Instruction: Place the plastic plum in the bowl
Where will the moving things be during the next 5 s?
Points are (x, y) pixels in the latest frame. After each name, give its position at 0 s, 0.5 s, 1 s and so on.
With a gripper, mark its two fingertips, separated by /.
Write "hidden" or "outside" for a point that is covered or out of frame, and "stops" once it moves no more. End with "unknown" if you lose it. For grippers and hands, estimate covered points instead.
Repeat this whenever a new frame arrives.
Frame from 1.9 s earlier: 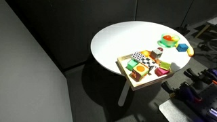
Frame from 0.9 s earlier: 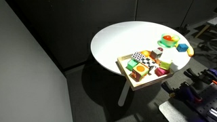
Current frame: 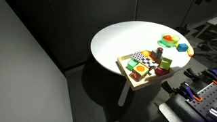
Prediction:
gripper: (208, 3)/(197, 6) (196, 10)/(185, 12) (189, 18)/(179, 21) (186, 22)/(176, 26) (186, 22)/(176, 26) (185, 24)/(175, 28) (177, 29)/(168, 33) (170, 35)/(161, 38) (164, 39)/(156, 42) (162, 43)/(154, 46) (161, 45)/(154, 49)

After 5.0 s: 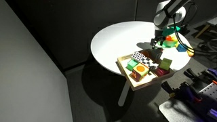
dark purple plastic plum: (160, 50) (160, 50) (160, 50) (160, 48) (160, 44) (163, 40) (169, 36) (171, 33) (170, 33) (169, 35) (169, 37)
gripper: (161, 45)/(154, 49) (161, 47)/(154, 50) (161, 48)/(154, 52) (160, 50)/(156, 52) (161, 44)/(156, 47) (165, 40)/(160, 41) (171, 36)/(165, 38) (173, 33)/(167, 34) (171, 33)/(165, 34) (173, 33)/(164, 35) (173, 32)/(164, 34)

